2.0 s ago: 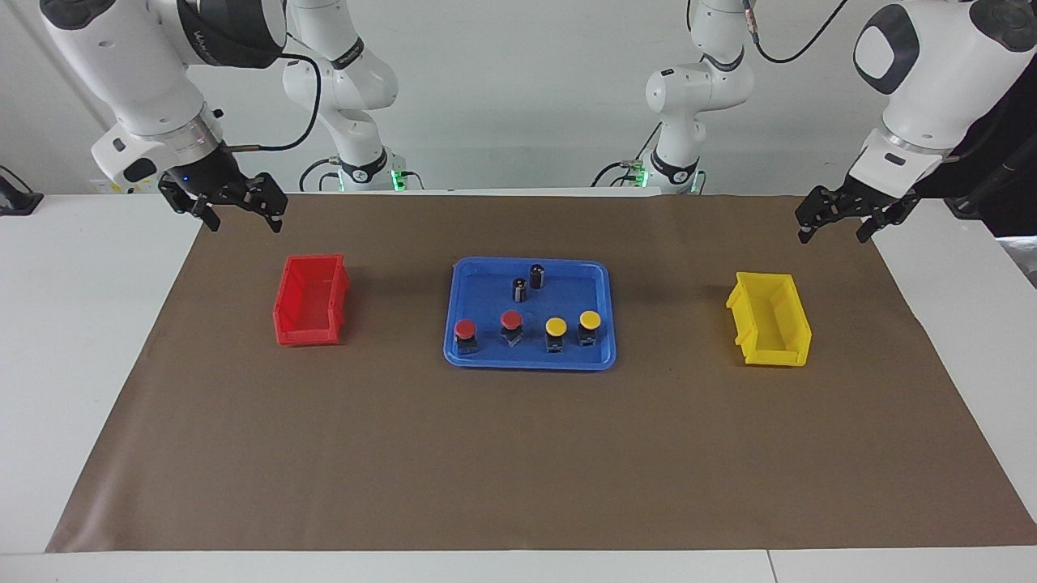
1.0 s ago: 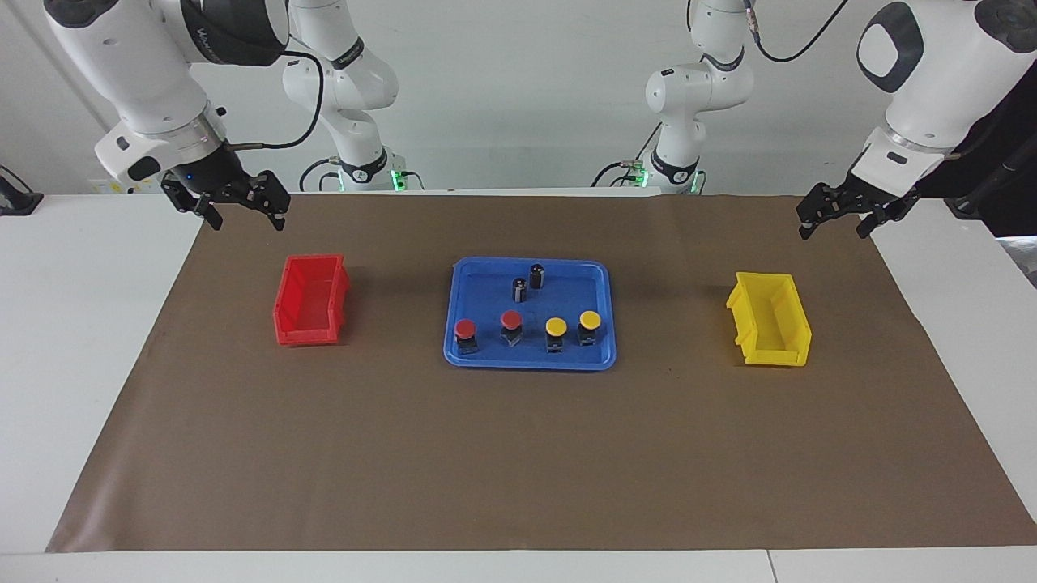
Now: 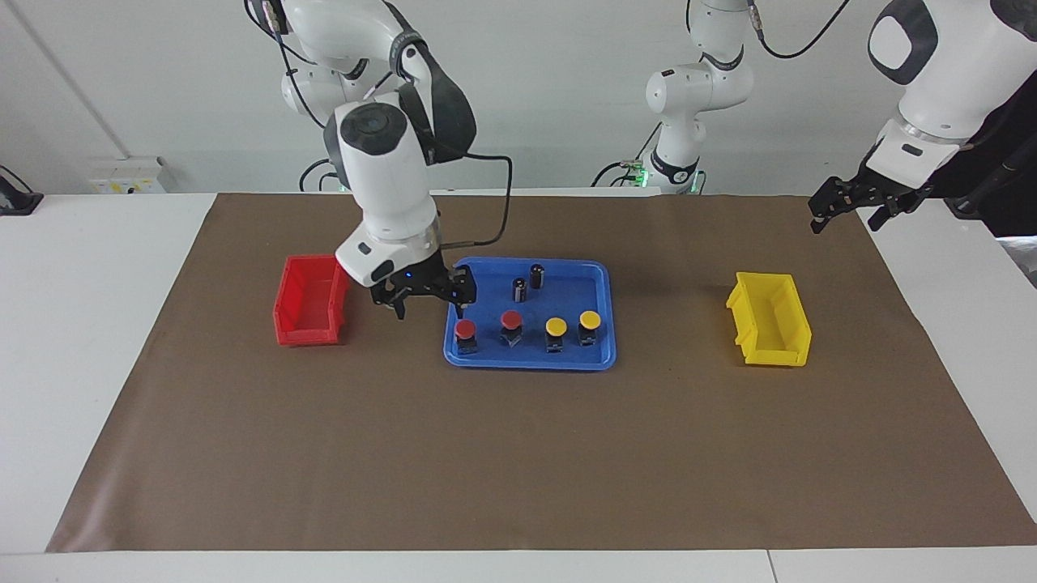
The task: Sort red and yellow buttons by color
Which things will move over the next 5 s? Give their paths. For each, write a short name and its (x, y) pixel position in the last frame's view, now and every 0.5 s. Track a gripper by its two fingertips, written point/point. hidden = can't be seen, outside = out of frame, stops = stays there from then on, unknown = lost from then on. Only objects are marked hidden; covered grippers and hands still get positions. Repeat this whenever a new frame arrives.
red push button: (465, 335) (465, 335) (465, 335) (464, 334) (451, 328) (346, 300) (299, 281) (307, 286) (314, 284) stops
yellow push button: (588, 327) (588, 327) (588, 327) (588, 327) (588, 327) (588, 327) (588, 327) (591, 326) (599, 323) (687, 266) (773, 276)
robot's left gripper: (819, 229)/(873, 226) (809, 245)/(866, 248) (769, 255)/(822, 259) (675, 272)/(725, 274) (625, 303)/(671, 302) (602, 314)/(647, 314) (581, 319)/(624, 318) (573, 327)/(612, 326) (586, 327)/(605, 326) (675, 264)/(695, 261) (776, 272)/(796, 270)
robot's right gripper: (410, 321)/(463, 321) (440, 339)/(486, 336) (445, 337)/(482, 335) (449, 337)/(477, 335) (448, 332)/(468, 331) (319, 294)/(342, 292) (277, 279)/(298, 276) (289, 286)/(309, 283) (299, 285)/(318, 282) (300, 283)/(323, 279) (276, 279)/(311, 273)

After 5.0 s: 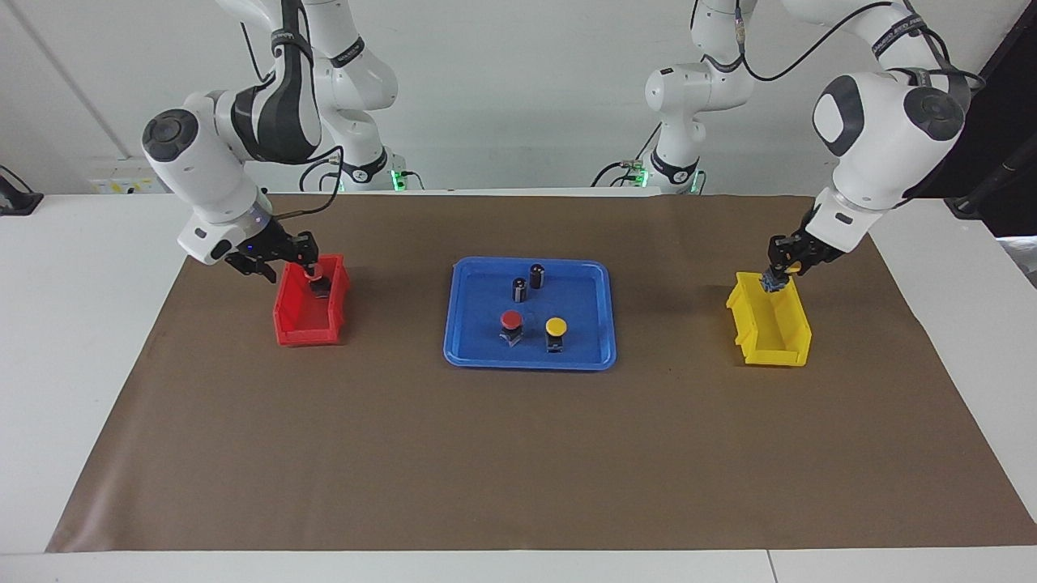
red push button: (510, 327) (510, 327) (510, 327) (510, 327) (510, 327) (510, 327) (512, 330) (481, 327) (346, 306) (282, 309) (292, 311)
yellow push button: (778, 277) (779, 300) (771, 305) stops
robot's left gripper: (778, 274)/(799, 272) (783, 301)/(803, 300) (769, 303)/(788, 302) (770, 310)/(788, 309) (767, 309)/(785, 308) (764, 308)/(782, 307) (760, 308)/(783, 306) (766, 305)/(792, 304) (765, 290)/(809, 289) (649, 278)/(695, 274) (563, 307)/(607, 302)
robot's right gripper: (275, 279)/(310, 273) (398, 301)/(436, 299) (488, 335)/(525, 334) (493, 339)/(525, 338) (495, 334)/(526, 333) (495, 327)/(524, 326) (503, 326)/(522, 325) (474, 323)/(495, 323) (333, 297)/(357, 296) (270, 303)/(292, 301) (282, 307)/(303, 304)

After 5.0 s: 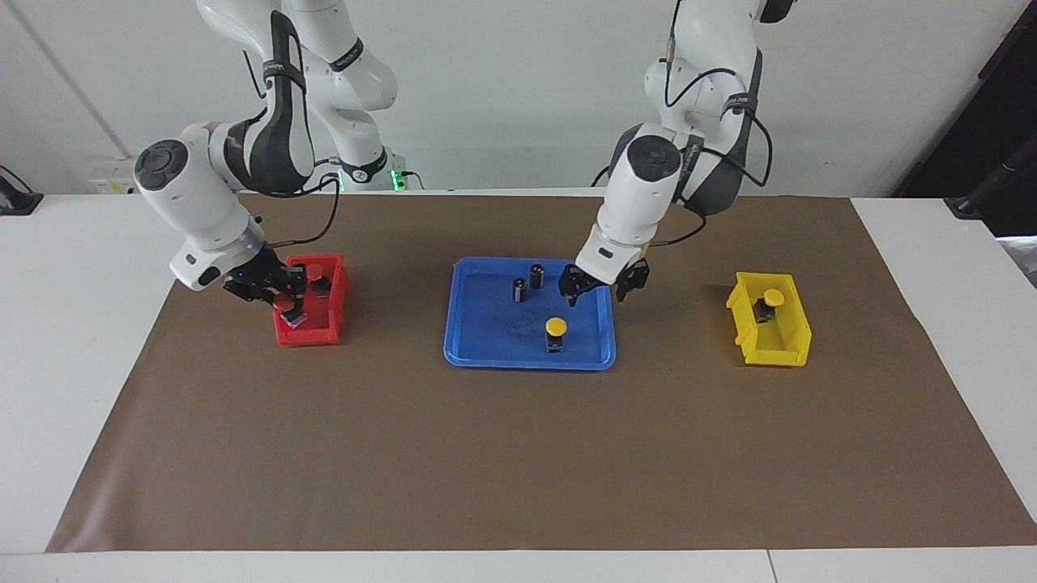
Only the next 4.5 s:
red push button: (290, 311) (307, 308) (312, 304) stops
yellow push button: (556, 334) (556, 334) (571, 331) (617, 323) (775, 316) (789, 325) (779, 330) stops
robot's left gripper: (568, 306)/(611, 301) (540, 324)/(582, 318) (544, 330)/(566, 327) (597, 320)/(618, 316) (776, 307)/(797, 303) (784, 318)/(804, 315) (773, 322)/(791, 319) (767, 330)/(785, 326) (774, 309)/(808, 302) (795, 259)/(843, 252)
robot's right gripper: (280, 307)/(301, 304) (298, 303)/(318, 301) (303, 302)/(322, 300) (302, 301)/(325, 298) (273, 293)/(313, 285) (234, 253)/(288, 245) (207, 216)/(266, 209) (206, 225)/(265, 219) (220, 225)/(280, 219) (218, 227)/(279, 223)

